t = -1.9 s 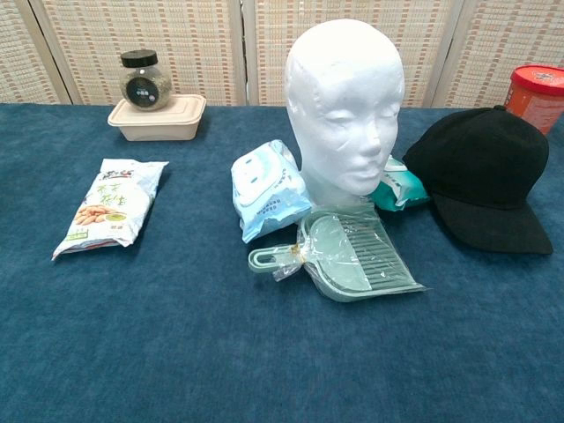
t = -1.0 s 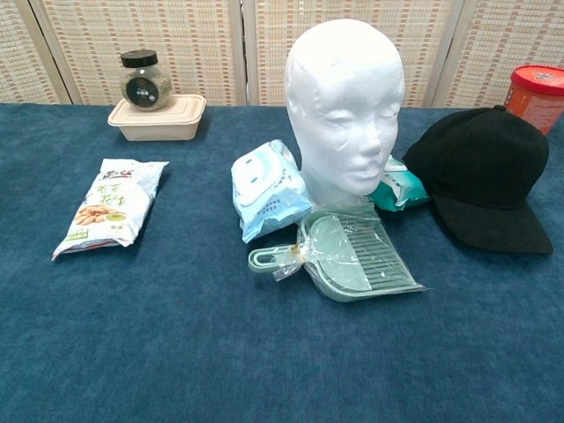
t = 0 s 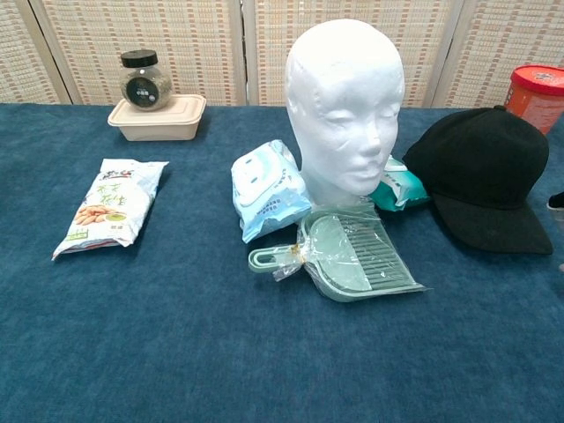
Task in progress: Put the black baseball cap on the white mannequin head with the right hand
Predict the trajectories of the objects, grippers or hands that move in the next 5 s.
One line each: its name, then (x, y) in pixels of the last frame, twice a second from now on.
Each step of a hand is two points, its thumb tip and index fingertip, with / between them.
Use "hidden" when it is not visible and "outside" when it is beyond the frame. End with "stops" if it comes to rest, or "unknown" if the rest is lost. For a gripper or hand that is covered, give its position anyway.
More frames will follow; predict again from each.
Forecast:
black baseball cap: (482, 175) (482, 175) (482, 175) (482, 170) (479, 149) (481, 141) (483, 131) (487, 128) (493, 122) (492, 114) (483, 88)
right robot hand: (560, 268)/(562, 238) (536, 267)/(549, 241) (523, 263)/(535, 239) (517, 251)/(528, 224) (520, 219)/(523, 182) (530, 204)/(531, 165) (528, 175)/(533, 160) (540, 154)/(541, 142) (555, 112)/(555, 97) (562, 69)/(562, 51) outside

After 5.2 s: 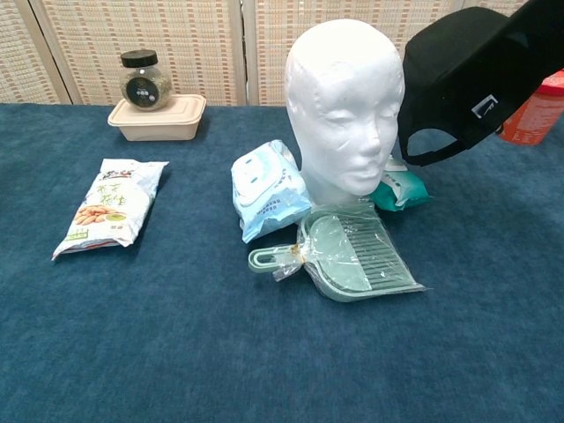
black baseball cap: (478, 73) (485, 26) (467, 0) (403, 0) (344, 4) (317, 13) (329, 18) (350, 27) (355, 42) (356, 54) (354, 60)
right robot hand: outside outside outside outside outside outside outside outside outside (422, 12)/(425, 7) (427, 39)/(428, 26)

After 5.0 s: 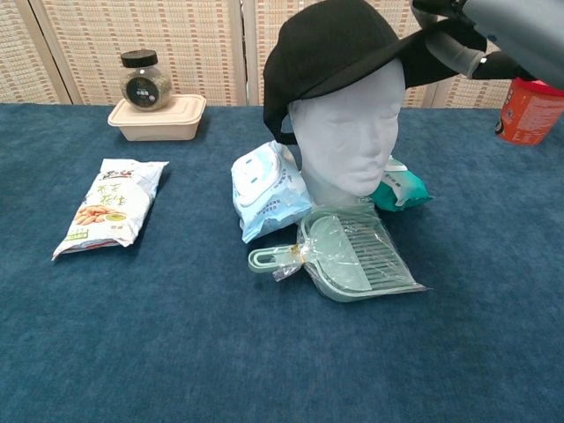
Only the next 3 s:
black baseball cap: (354, 60) (356, 68) (350, 76) (344, 86) (354, 88) stops
right robot hand: (427, 39)/(428, 26) (432, 84)/(433, 70) (420, 117)/(420, 101) (397, 142)/(397, 122) (419, 142)/(389, 106) (462, 162)/(391, 58) (531, 173)/(497, 58)

